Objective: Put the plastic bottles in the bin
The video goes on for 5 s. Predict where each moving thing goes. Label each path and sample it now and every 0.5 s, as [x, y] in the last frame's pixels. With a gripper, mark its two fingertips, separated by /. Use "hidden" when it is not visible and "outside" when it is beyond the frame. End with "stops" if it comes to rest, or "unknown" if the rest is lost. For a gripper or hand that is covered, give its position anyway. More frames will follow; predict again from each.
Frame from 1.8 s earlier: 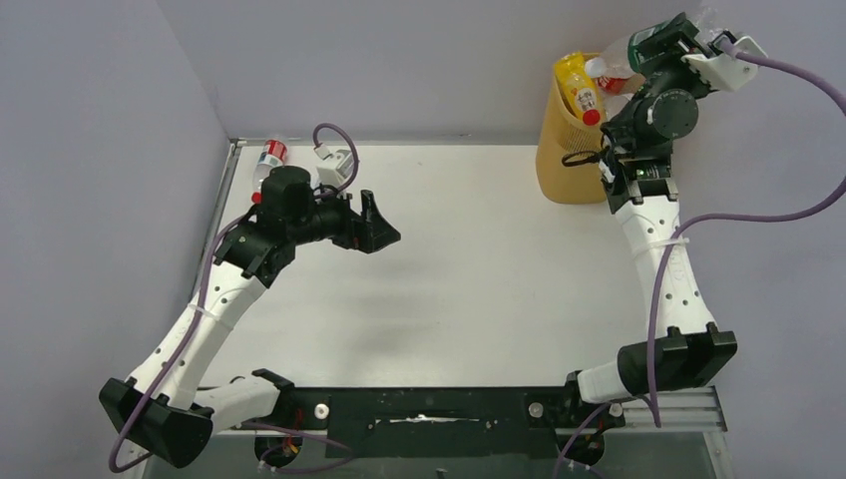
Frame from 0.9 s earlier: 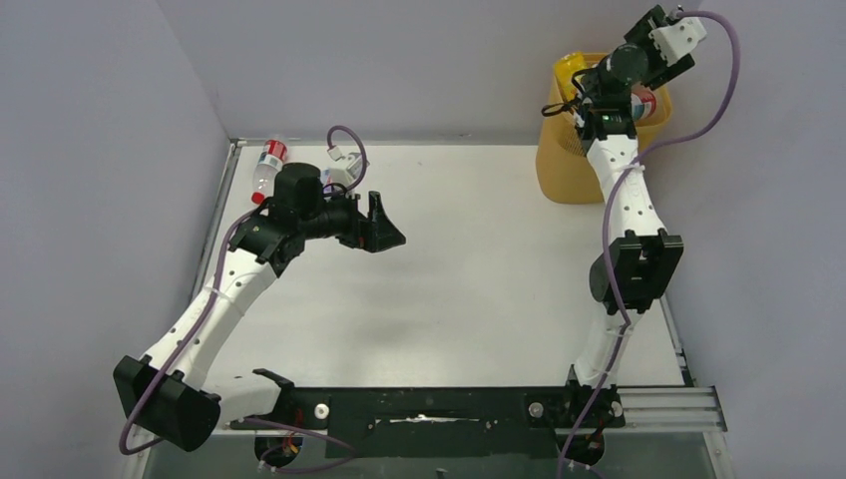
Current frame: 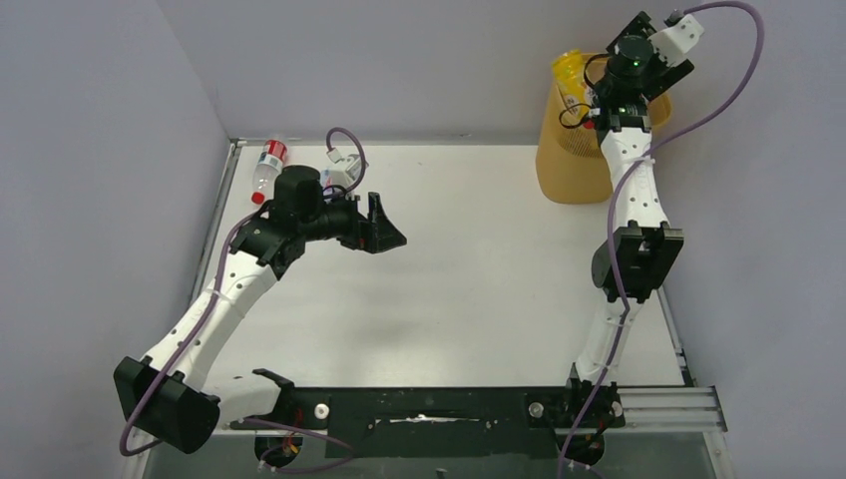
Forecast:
clear bottle with pale blue cap: [324, 197] [324, 197] [324, 197] [324, 197] [324, 197] hidden hidden [324, 197] [324, 197] [324, 197] [340, 186]
left gripper: [406, 242]/[374, 193] [405, 243]/[372, 194] [403, 243]/[369, 196] [400, 248]/[366, 200] [396, 250]/[367, 203] [392, 226]/[375, 178] [365, 201]/[353, 157] [341, 191]/[333, 151] [337, 203]/[332, 165] [332, 211]/[331, 177] [346, 208]/[344, 173]
right gripper: [611, 46]/[665, 87] [635, 54]/[675, 90] [660, 62]/[685, 92] [625, 152]/[653, 174] [557, 223]/[592, 253] [528, 247]/[566, 274] [513, 244]/[552, 264] [503, 237]/[541, 254] [501, 235]/[539, 250] stops

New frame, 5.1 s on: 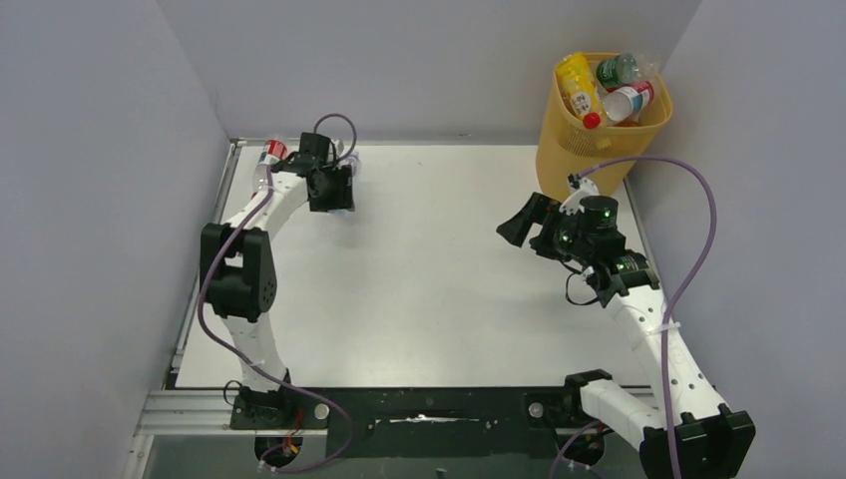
clear bottle with pale blue cap: [345, 183] [425, 212] [450, 209] [459, 219] [460, 223] [460, 224] [469, 205] [556, 152] [627, 111] hidden hidden
left gripper: [352, 206]/[349, 171] [421, 246]/[405, 197] [445, 250]/[421, 196] [454, 258]/[431, 202] [456, 259]/[434, 204] [456, 259]/[434, 204] [454, 249]/[432, 194] [437, 237]/[410, 183] [421, 231]/[390, 178] [415, 237]/[384, 185] [413, 239]/[380, 186]
right gripper: [497, 230]/[533, 246] [490, 197]/[525, 213] [468, 188]/[503, 205] [463, 182]/[498, 204] [456, 186]/[492, 207] [457, 190]/[486, 209] [472, 169]/[498, 189] [567, 124]/[589, 146] [656, 90]/[676, 118] [691, 87]/[714, 127] [676, 90]/[702, 130]

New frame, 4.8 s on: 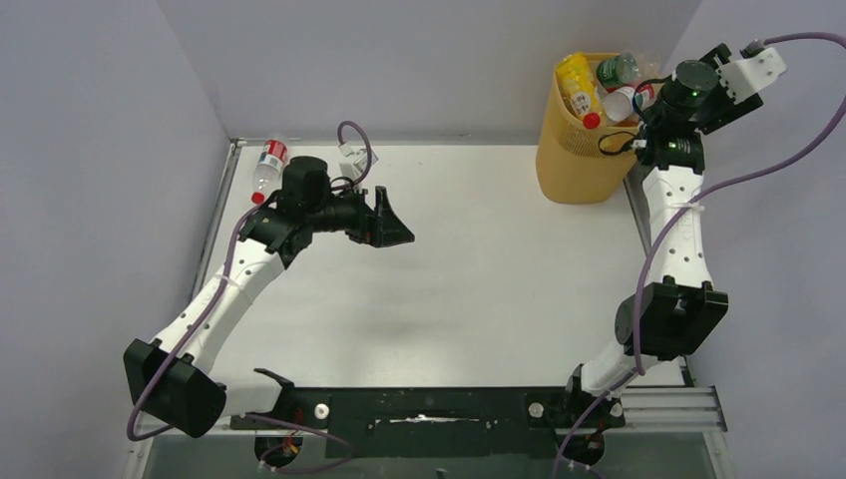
left gripper: [414, 239]/[381, 187] [411, 237]/[378, 185] [411, 237]/[378, 187] [411, 237]/[378, 187] [411, 237]/[378, 187] [411, 237]/[378, 187] [409, 232]/[375, 180] [396, 211]/[368, 162] [346, 176]/[326, 131] [309, 153]/[297, 112] [297, 157]/[292, 119]
right gripper: [678, 90]/[703, 130] [673, 90]/[699, 130] [664, 90]/[691, 130] [660, 73]/[690, 126] [657, 55]/[689, 123] [652, 51]/[699, 115] [575, 67]/[624, 81] [496, 188]/[528, 195] [483, 227]/[517, 235] [473, 252]/[508, 259] [464, 258]/[499, 261]

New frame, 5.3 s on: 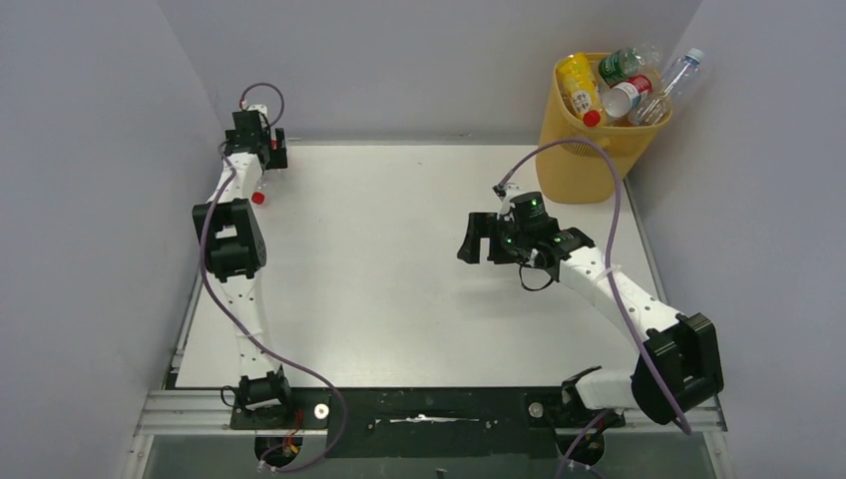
red-label bottle with red cap: [268, 168] [268, 168] [281, 172] [316, 187] [358, 210] [400, 233] [428, 250] [430, 255] stops
left gripper: [286, 167]/[280, 130] [281, 171]/[275, 135] [288, 176]/[283, 141] [321, 191]/[312, 154] [362, 215]/[347, 176] [403, 240]/[382, 198] [429, 258]/[404, 214] [431, 266]/[402, 221] stops
right gripper: [460, 259]/[494, 262] [452, 257]/[486, 259] [446, 257]/[480, 261] [441, 261]/[477, 267] [441, 268]/[477, 275] [440, 276]/[476, 283] [444, 267]/[480, 277] [453, 230]/[491, 246] [460, 216]/[497, 235] [449, 213]/[487, 229] [446, 217]/[481, 234]

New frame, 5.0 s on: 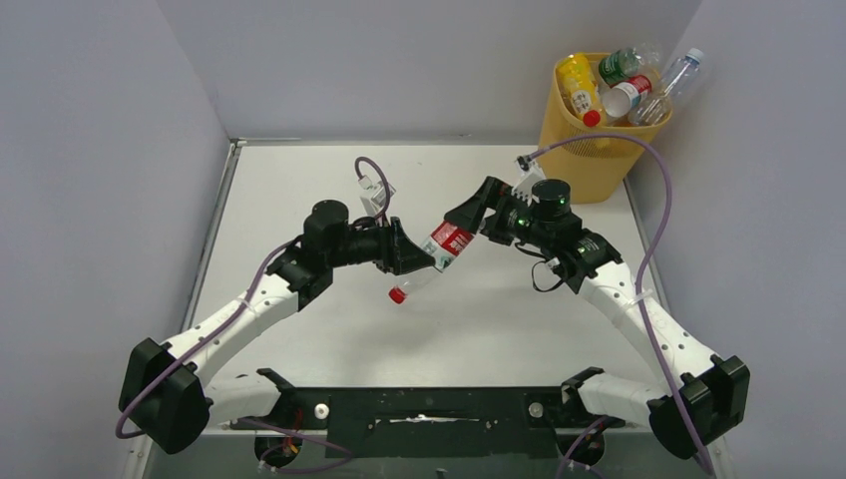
red-label bottle with red cap: [436, 254] [438, 257] [499, 180] [561, 108] [613, 73] stops
left gripper: [435, 262]/[397, 218] [436, 265]/[399, 218] [413, 249]/[376, 208] [393, 237]/[357, 201] [388, 247]/[355, 208] [386, 249]/[355, 210] [387, 250]/[356, 210] [387, 250]/[357, 210] [387, 252]/[354, 212] [386, 256]/[347, 217] [382, 269]/[338, 231]
right gripper: [446, 217]/[481, 234] [444, 218]/[477, 236] [509, 151]/[537, 172] [573, 89]/[595, 113] [616, 63]/[637, 86] [605, 67]/[632, 88] [587, 74]/[624, 92] [580, 72]/[630, 88] [587, 87]/[633, 103] [599, 139]/[635, 157] [600, 197]/[630, 216]

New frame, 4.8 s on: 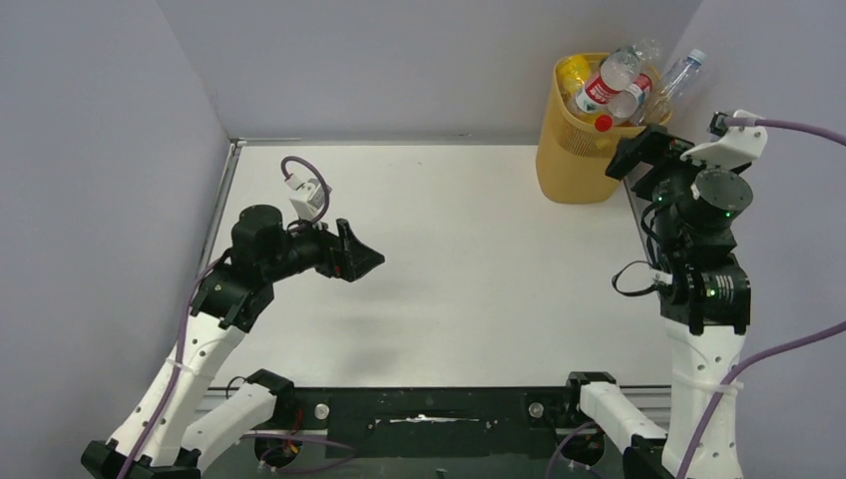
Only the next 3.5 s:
left gripper: [385, 259]/[342, 220] [377, 287]/[331, 251] [394, 274]/[354, 238] [332, 243]/[297, 220] [313, 267]/[294, 237] [308, 268]/[292, 238] [311, 273]/[297, 244] [312, 275]/[299, 246]
right gripper: [607, 173]/[637, 193] [588, 243]/[617, 260] [574, 254]/[599, 269] [580, 250]/[607, 270] [576, 255]/[621, 282] [573, 260]/[623, 286] [563, 262]/[617, 281] [560, 262]/[615, 279]

